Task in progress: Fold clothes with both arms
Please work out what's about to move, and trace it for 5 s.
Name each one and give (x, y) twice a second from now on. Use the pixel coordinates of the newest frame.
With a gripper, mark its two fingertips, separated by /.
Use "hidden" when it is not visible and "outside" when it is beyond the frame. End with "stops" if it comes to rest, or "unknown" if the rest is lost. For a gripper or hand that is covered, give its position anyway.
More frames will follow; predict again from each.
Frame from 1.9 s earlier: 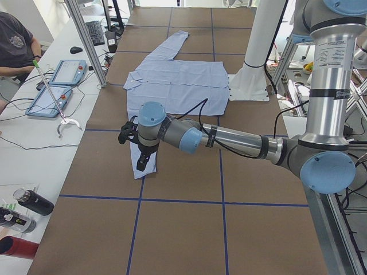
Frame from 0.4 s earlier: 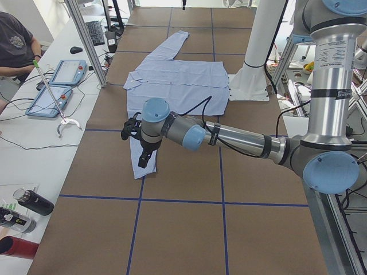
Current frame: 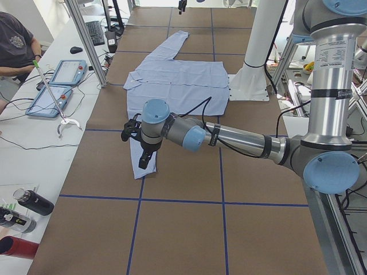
robot's right gripper: (180, 15)/(183, 12) (181, 22)/(186, 20) (182, 29)/(187, 25) (183, 31)/(188, 27) (184, 32)/(189, 28) (185, 33)/(189, 30) (185, 35)/(189, 32) (186, 35)/(189, 33) (187, 34)/(187, 34) (180, 33)/(180, 33) (166, 43)/(166, 42)

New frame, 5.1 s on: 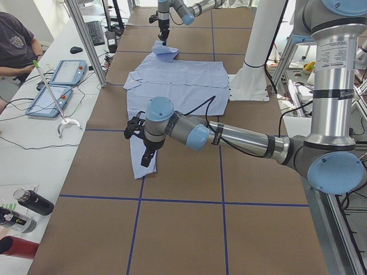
robot's left gripper: (147, 164)/(155, 147) (147, 163)/(156, 146) (148, 162)/(157, 145) (148, 162)/(157, 145) (148, 162)/(157, 145) (148, 154)/(157, 139) (141, 164)/(147, 148) (149, 165)/(152, 150) (151, 176)/(153, 163) (152, 174)/(152, 167) (152, 174)/(152, 168)
robot's right gripper: (164, 45)/(164, 45) (155, 60)/(155, 60) (154, 70)/(154, 70) (155, 76)/(155, 76) (154, 80)/(156, 79) (154, 78)/(159, 74) (158, 63)/(164, 59) (159, 53)/(164, 49) (158, 51)/(164, 47) stops

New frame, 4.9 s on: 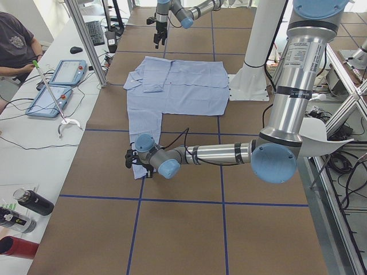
light blue long-sleeved shirt: (171, 95) (172, 94) (172, 92) (174, 90) (175, 87) stops
robot's left gripper: (152, 174)/(152, 168) (151, 170)/(151, 169) (143, 141)/(143, 141) (146, 88)/(146, 88) (160, 62)/(160, 62) (164, 53)/(164, 53) (168, 54)/(168, 54) (172, 53)/(172, 52) (173, 53)/(173, 45) (173, 50)/(174, 39) (171, 61)/(173, 50)
robot's right gripper: (157, 49)/(163, 45) (157, 48)/(163, 45) (157, 47)/(163, 44) (158, 43)/(164, 40) (162, 35)/(167, 32) (164, 30)/(168, 27) (164, 30)/(168, 27) (164, 30)/(168, 27) (164, 30)/(168, 27) (168, 33)/(172, 30) (181, 46)/(189, 44)

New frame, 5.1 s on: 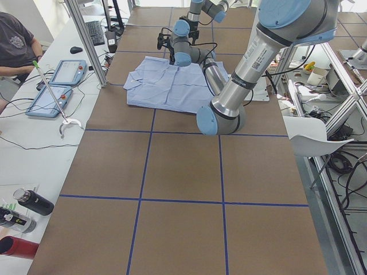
robot's left gripper: (171, 64)/(172, 53) (170, 72)/(173, 60) (171, 71)/(174, 59) (171, 71)/(174, 59) (171, 71)/(174, 59) (171, 72)/(174, 60) (172, 73)/(175, 61) (175, 76)/(177, 64) (194, 95)/(193, 83) (214, 107)/(212, 96) (219, 114)/(216, 105)
robot's right gripper: (185, 47)/(193, 46) (201, 55)/(209, 53) (210, 59)/(217, 57) (216, 62)/(222, 59) (218, 63)/(223, 60) (220, 64)/(225, 61) (221, 64)/(223, 62) stops

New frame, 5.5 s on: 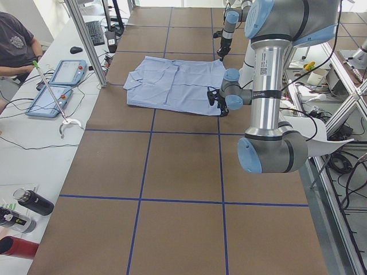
light blue long-sleeved shirt: (176, 86) (176, 86) (176, 86) (176, 84) (177, 83) (177, 82) (172, 83) (167, 83) (164, 84) (162, 84) (160, 84)
robot's left gripper: (221, 116)/(218, 108) (222, 117)/(220, 110) (221, 115)/(220, 112) (222, 107)/(222, 107) (227, 92)/(226, 91) (229, 86)/(229, 86) (213, 84)/(213, 84) (193, 83)/(193, 83) (175, 85)/(175, 85) (157, 93)/(156, 93) (144, 98)/(144, 98)
robot's right gripper: (221, 61)/(221, 61) (221, 61)/(221, 61) (221, 60)/(221, 60) (221, 59)/(221, 59) (219, 53)/(220, 53) (218, 48)/(218, 48) (206, 45)/(206, 45) (193, 45)/(193, 45) (178, 42)/(178, 42) (166, 43)/(166, 43) (155, 50)/(155, 50)

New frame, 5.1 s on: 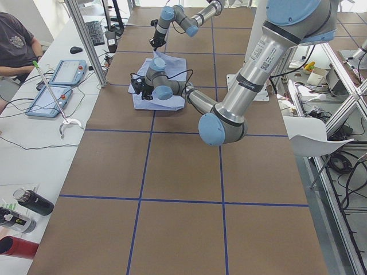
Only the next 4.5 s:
robot's left gripper: (143, 99)/(143, 99) (139, 103)/(139, 103) (138, 104)/(138, 103) (135, 102)/(133, 98) (129, 99)/(127, 93) stops
robot's right gripper: (154, 51)/(155, 51) (153, 54)/(153, 54) (150, 56)/(151, 56) (144, 54)/(153, 53) (158, 52)/(168, 50) (177, 56)/(185, 55) (179, 59)/(188, 57) (179, 60)/(187, 59) stops

